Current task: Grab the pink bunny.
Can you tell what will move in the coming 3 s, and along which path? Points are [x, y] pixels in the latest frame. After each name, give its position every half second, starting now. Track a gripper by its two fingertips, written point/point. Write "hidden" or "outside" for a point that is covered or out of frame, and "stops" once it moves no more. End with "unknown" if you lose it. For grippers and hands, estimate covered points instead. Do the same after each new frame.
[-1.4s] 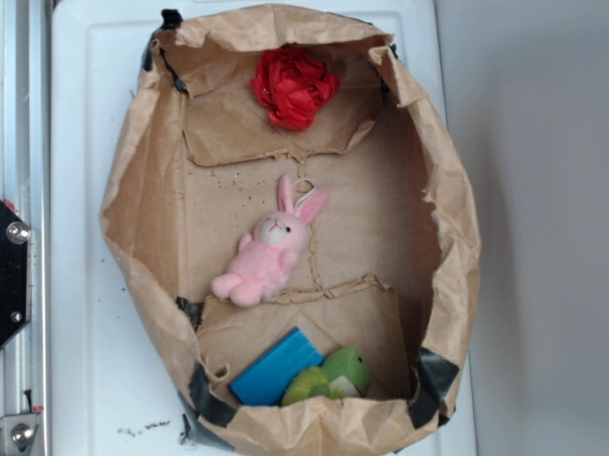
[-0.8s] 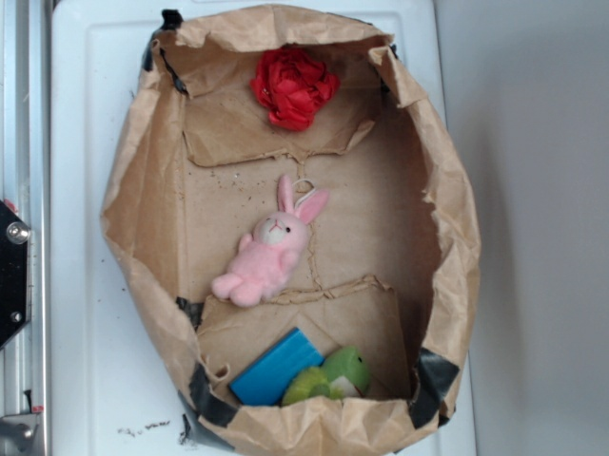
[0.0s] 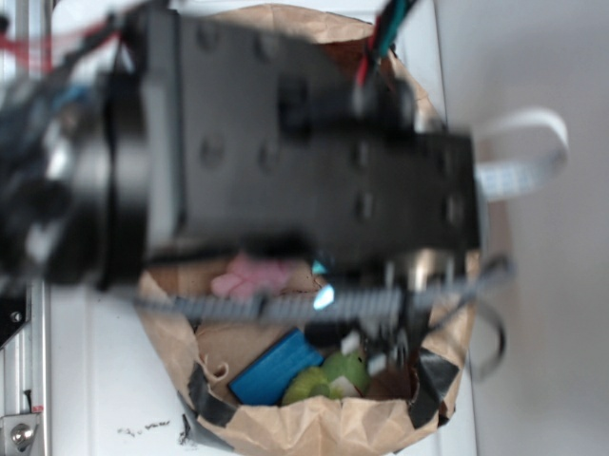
pink plush bunny: [269, 246] [269, 246] [269, 246] [269, 247] [268, 249] [301, 260] [339, 274]
black robot gripper: [329, 300]/[278, 219] [298, 266]/[250, 196] [280, 245]/[233, 181] [307, 248]/[261, 203] [300, 248]/[269, 216] [332, 257]/[307, 230] [375, 265]/[351, 236]

